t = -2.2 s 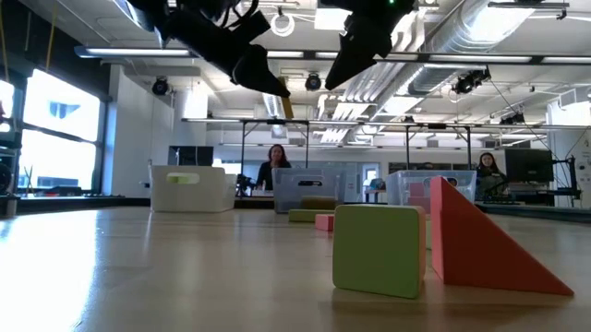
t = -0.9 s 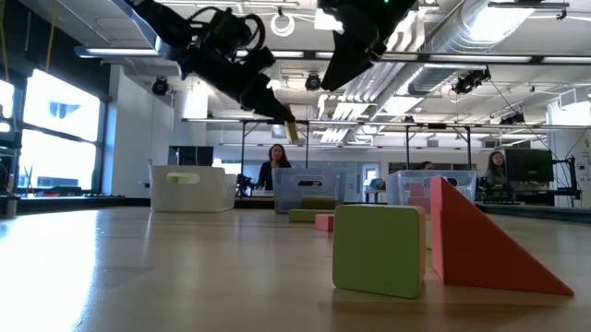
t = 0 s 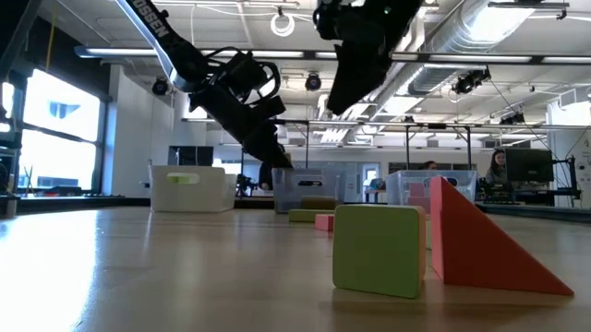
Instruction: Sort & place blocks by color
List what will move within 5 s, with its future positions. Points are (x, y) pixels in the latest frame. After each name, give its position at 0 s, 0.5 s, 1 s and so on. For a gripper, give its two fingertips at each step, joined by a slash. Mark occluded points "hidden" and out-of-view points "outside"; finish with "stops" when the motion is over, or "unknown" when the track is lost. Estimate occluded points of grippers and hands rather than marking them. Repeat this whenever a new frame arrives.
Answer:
red rectangular block: (340, 222) (340, 222) (340, 222) (340, 222) (340, 222) (341, 222) (348, 219) (356, 217) (378, 171) (399, 140) (418, 129)
robot's left gripper: (288, 166)/(289, 167) (286, 163)/(290, 165) (283, 156)/(287, 158) (267, 139)/(268, 139) (229, 118)/(229, 115) (209, 110)/(206, 103) (213, 104)/(208, 96) (220, 100)/(212, 94) (233, 90)/(224, 85) (238, 85)/(230, 81) (246, 77)/(239, 74)
robot's right gripper: (330, 110)/(335, 114) (333, 148)/(335, 152) (340, 157)/(336, 161) (350, 162)/(340, 166) (350, 168)/(337, 170) (356, 222)/(340, 218) (355, 230)/(348, 227) (365, 219)/(360, 217) (380, 171)/(379, 167) (403, 144)/(404, 139) (419, 132)/(421, 127)

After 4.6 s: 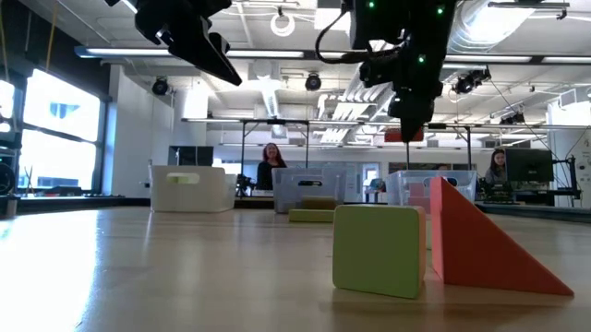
red rectangular block: (404, 135) (421, 128) (438, 138) (435, 154) (432, 170) (428, 186) (428, 187) (427, 191) (423, 202) stops
robot's left gripper: (239, 83)/(232, 79) (247, 77)/(239, 74) (259, 63)/(254, 58) (278, 101)/(272, 101) (302, 149)/(297, 153) (312, 186)/(308, 195) (309, 202)/(304, 210) (309, 207)/(304, 214) (303, 213)/(299, 218) stops
robot's right gripper: (406, 140)/(407, 135) (422, 133)/(425, 127) (437, 142)/(441, 138) (426, 156)/(432, 154) (429, 171)/(435, 170) (431, 184)/(437, 183) (430, 185)/(436, 184) (425, 186)/(434, 183) (425, 174)/(436, 172) (416, 149)/(427, 149) (411, 144)/(422, 144)

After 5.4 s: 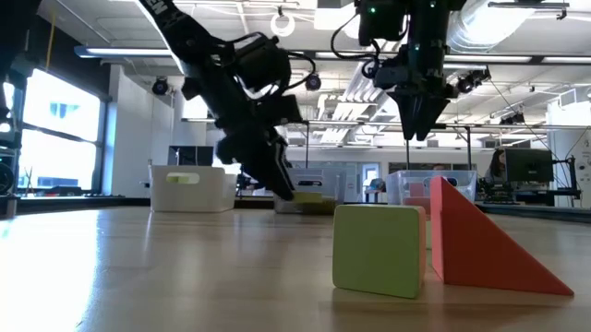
green rectangular block: (301, 197) (271, 152) (223, 143) (203, 163) (203, 166) (203, 166) hidden hidden hidden hidden hidden
robot's left gripper: (292, 193)/(290, 195) (267, 148)/(266, 150) (217, 137)/(218, 139) (194, 156)/(197, 158) (193, 157)/(197, 158) (194, 156)/(198, 158) (192, 156)/(200, 159) (210, 138)/(217, 140) (222, 113)/(228, 113) (224, 111)/(231, 109) (224, 111)/(231, 109)
robot's right gripper: (408, 140)/(419, 141) (407, 138)/(417, 139) (409, 132)/(418, 133) (422, 124)/(433, 127) (484, 107)/(495, 115) outside outside outside outside outside outside

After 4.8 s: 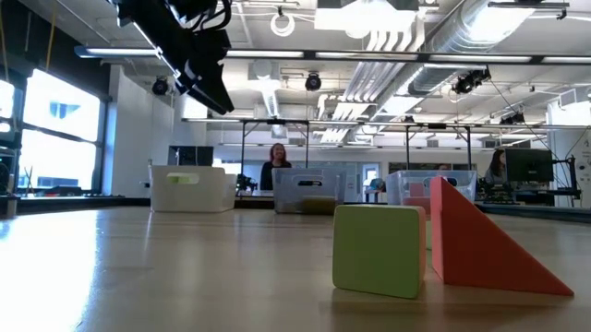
yellow arch block: hidden hidden hidden hidden hidden (449, 193) (336, 179) (305, 153) (310, 128) (317, 135) (321, 150)
robot's left gripper: (224, 111)/(231, 109) (224, 111)/(231, 109) (224, 111)/(231, 109) (224, 111)/(232, 109) (224, 111)/(232, 109) (215, 119)/(220, 117) stops
robot's right gripper: outside outside outside outside outside (434, 200)/(434, 200) (322, 180)/(323, 180) (295, 150)/(295, 150) (306, 132)/(306, 133) (312, 145)/(312, 145) (315, 161)/(315, 161)

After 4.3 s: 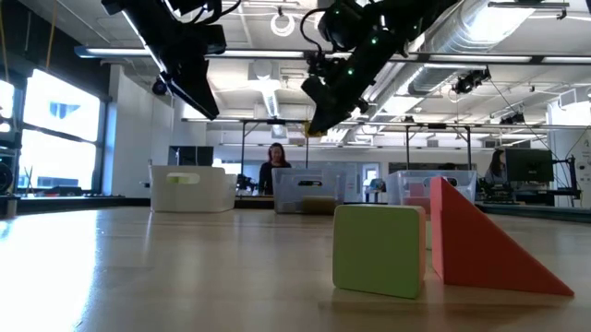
yellow arch block: (315, 129) (319, 144) (323, 159) (325, 174) (318, 192) (313, 202) stops
robot's right gripper: (311, 133)/(311, 133) (312, 157)/(312, 157) (323, 167)/(323, 167) (322, 172)/(324, 172) (320, 164)/(326, 166) (314, 142)/(320, 146) (325, 132)/(331, 139) (369, 114)/(375, 127) (423, 119)/(427, 129) (434, 115)/(447, 132) (428, 169)/(442, 180)

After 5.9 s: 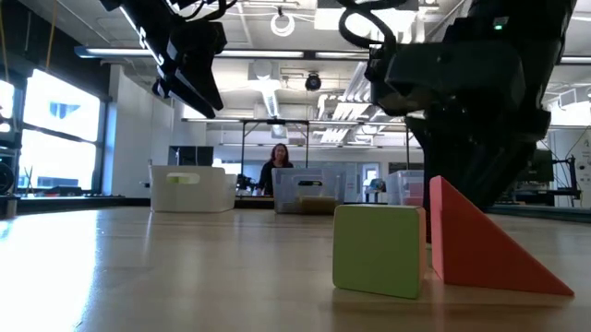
green half-round block: (444, 235) (444, 235) hidden (335, 166) (288, 121) (273, 97) (258, 72) (255, 66) (256, 65) (256, 65) (251, 77)
robot's left gripper: (214, 116)/(220, 109) (213, 116)/(220, 109) (216, 114)/(218, 107) (218, 104)/(208, 96) (234, 88)/(226, 77) (250, 73)/(241, 63) (260, 65)/(254, 55) (260, 68)/(256, 61) (258, 69)/(252, 62) (256, 68)/(254, 65) (252, 75)/(250, 73)
robot's right gripper: (430, 244)/(444, 243) (435, 250)/(442, 249) (409, 224)/(416, 224) (334, 172)/(341, 176) (287, 125)/(293, 129) (265, 85)/(269, 90) (256, 73)/(260, 77) (253, 68)/(256, 72) (254, 62)/(257, 67) (254, 61)/(257, 66) (255, 63)/(263, 72)

